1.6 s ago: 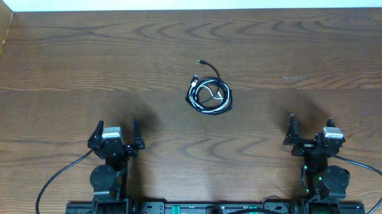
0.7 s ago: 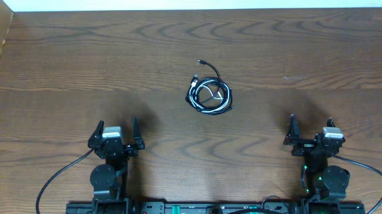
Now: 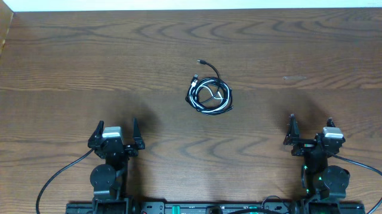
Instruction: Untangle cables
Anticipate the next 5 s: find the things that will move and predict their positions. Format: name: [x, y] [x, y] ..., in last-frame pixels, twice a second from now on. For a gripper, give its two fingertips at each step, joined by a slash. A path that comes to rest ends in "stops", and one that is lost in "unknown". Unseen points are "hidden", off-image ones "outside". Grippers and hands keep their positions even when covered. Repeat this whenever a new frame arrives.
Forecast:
robot's left gripper: [104, 123]/[135, 121] [104, 123]/[135, 121] [104, 123]/[135, 121] [104, 123]/[135, 121] [103, 122]/[134, 120] [103, 122]/[134, 120] [104, 123]/[135, 121] [104, 123]/[134, 121] [104, 91]/[137, 93] [114, 84]/[144, 85] [114, 84]/[144, 85]

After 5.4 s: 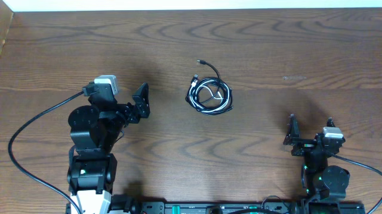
robot's left gripper: [116, 84]/[146, 85] [116, 84]/[146, 85] [115, 82]/[145, 83] [116, 84]/[146, 84] [115, 84]/[144, 82] [116, 79]/[144, 75] [118, 72]/[146, 67] [155, 71]/[186, 72] [173, 81]/[197, 81] [188, 88]/[207, 88] [189, 78]/[207, 78]
robot's right gripper: [293, 118]/[327, 120] [293, 118]/[327, 120] [293, 118]/[327, 120] [293, 118]/[327, 120] [295, 117]/[328, 120] [287, 119]/[318, 120] [285, 102]/[317, 100] [274, 65]/[303, 62] [263, 71]/[284, 69] [265, 73]/[282, 73] [265, 75]/[281, 74]

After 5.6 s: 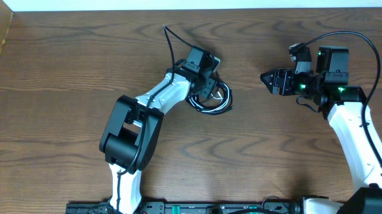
black cable: [209, 93] [208, 93] [198, 93] [203, 93] [205, 91] [207, 90] [219, 84] [236, 83] [236, 97] [235, 102] [235, 105]
white cable: [209, 95] [208, 94] [200, 92] [205, 92] [207, 90] [208, 89] [222, 85] [243, 86] [246, 96] [244, 101] [244, 104]
robot's left gripper: [201, 81]/[213, 88] [200, 75]/[201, 75] [203, 73]/[204, 73] [206, 68]/[207, 68] [207, 65]/[208, 65] [207, 66]/[208, 66] [204, 71]/[205, 71] [168, 83]/[169, 83] [179, 82]/[196, 81] [195, 81]/[211, 81] [216, 105]/[228, 105]
robot's right gripper: [261, 76]/[278, 76] [250, 80]/[266, 78] [235, 85]/[249, 82] [235, 79]/[250, 79] [224, 80]/[238, 80] [218, 80]/[226, 79] [223, 77]/[223, 77] [275, 77]/[275, 77] [245, 84]/[248, 84] [257, 82]/[272, 86] [271, 83]/[286, 89]

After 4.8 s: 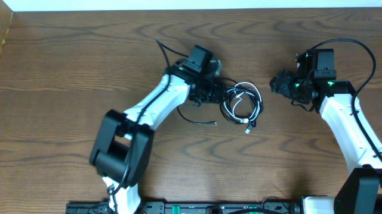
black cable: [235, 105] [237, 106] [232, 107] [223, 109] [220, 108] [214, 106] [187, 101] [187, 95] [205, 89] [207, 88] [206, 84]
white cable: [243, 103] [246, 105] [241, 106] [231, 107] [230, 107] [225, 105] [199, 97] [198, 90] [214, 84] [216, 81] [220, 77]
robot's left gripper: [215, 98]/[228, 99] [223, 107]/[232, 107] [229, 99]/[230, 99] [227, 99]/[227, 99] [224, 96]/[225, 96] [224, 96]/[225, 96] [185, 82]/[186, 82] [192, 84]/[193, 84] [212, 66]/[212, 66] [212, 63]/[213, 63] [216, 63]/[216, 62]
robot's right gripper: [271, 82]/[286, 89] [271, 83]/[286, 89] [262, 82]/[277, 85] [241, 87]/[255, 83] [238, 92]/[251, 87] [250, 92]/[250, 92] [312, 98]/[312, 98] [269, 87]/[277, 89] [229, 82]/[238, 84] [222, 86]/[229, 88] [224, 89]/[224, 89]

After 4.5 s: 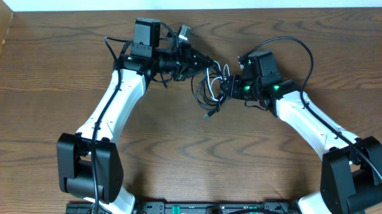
black cable: [207, 88] [206, 84] [219, 97] [221, 98] [221, 99] [221, 99] [221, 99] [221, 97] [220, 94] [220, 91] [212, 75]
white cable: [216, 81] [220, 77] [230, 102] [230, 103] [231, 103] [231, 103] [232, 103] [232, 102] [232, 98] [232, 95] [218, 71]
robot's left gripper: [212, 63]/[213, 63] [216, 63]/[216, 62] [175, 93]/[183, 90] [193, 88]/[209, 87] [229, 90]/[242, 88] [241, 100]/[250, 98] [248, 102]/[260, 101] [247, 102]/[257, 102] [244, 104]/[253, 104] [243, 102]/[244, 102] [218, 57]/[218, 56]
robot's right gripper: [222, 86]/[229, 88] [224, 89]/[224, 89] [248, 100]/[248, 100] [242, 99]/[255, 102] [273, 91]/[287, 98] [274, 91]/[289, 98] [280, 91]/[297, 99] [287, 91]/[304, 101] [287, 92]/[305, 102] [284, 91]/[302, 101] [256, 76]/[267, 77]

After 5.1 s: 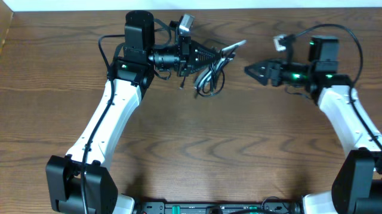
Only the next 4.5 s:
black cable: [211, 71] [210, 69] [209, 67] [206, 69] [208, 78] [217, 79] [226, 78] [215, 73] [205, 68] [195, 62]
white cable: [215, 65] [212, 65] [210, 64] [209, 64] [205, 74] [215, 79] [224, 81] [211, 74] [199, 66] [187, 59]
robot's left gripper: [219, 57]/[219, 56] [219, 56]/[220, 56] [215, 47]/[216, 46] [216, 46]/[217, 45] [211, 51]/[211, 50] [200, 72]/[210, 68] [224, 80]/[232, 78] [232, 82]/[233, 82] [202, 57]/[204, 57] [176, 48]/[178, 48]
robot's right gripper: [247, 70]/[256, 69] [234, 60]/[239, 60] [231, 58]/[233, 56] [210, 65]/[213, 62] [210, 62]/[210, 62] [228, 64]/[228, 64] [230, 64]/[230, 64] [240, 73]/[240, 73] [276, 95]/[276, 95] [278, 82]/[286, 84]

